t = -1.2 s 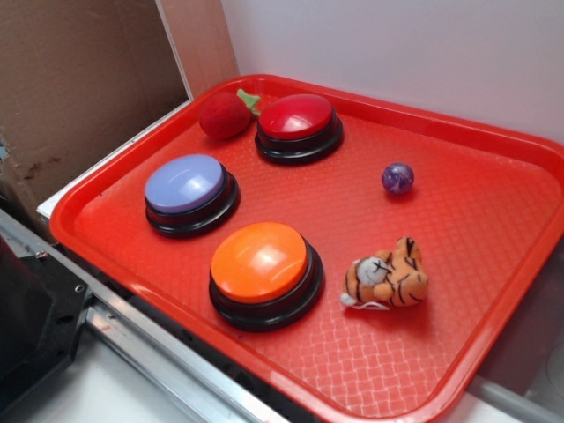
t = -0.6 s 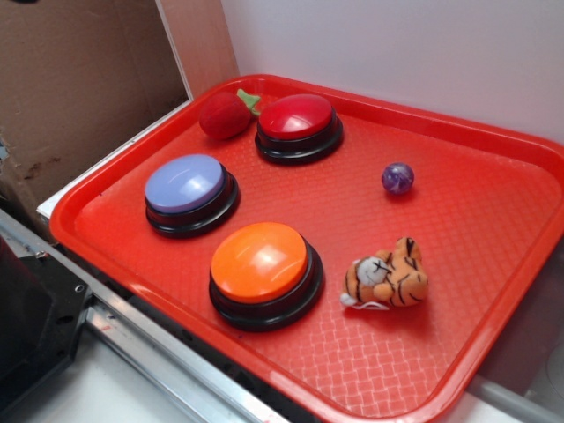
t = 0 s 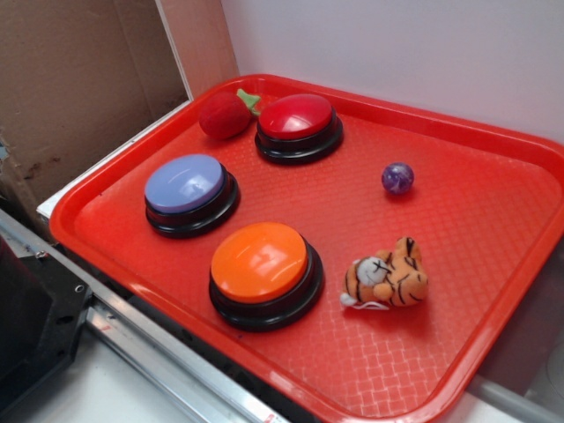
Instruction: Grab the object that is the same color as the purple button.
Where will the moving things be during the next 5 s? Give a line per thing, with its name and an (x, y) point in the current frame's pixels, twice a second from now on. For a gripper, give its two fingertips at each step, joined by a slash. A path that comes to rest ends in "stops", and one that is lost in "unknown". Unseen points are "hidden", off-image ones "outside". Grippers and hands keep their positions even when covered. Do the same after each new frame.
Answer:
robot's right gripper: outside outside outside/(377, 13) (331, 25)/(385, 51) (357, 65)/(404, 93) (357, 97)/(399, 128) (341, 139)/(378, 174) (364, 150)/(400, 184) (369, 178)/(399, 217) (372, 180)/(391, 204) (343, 130)/(370, 150)

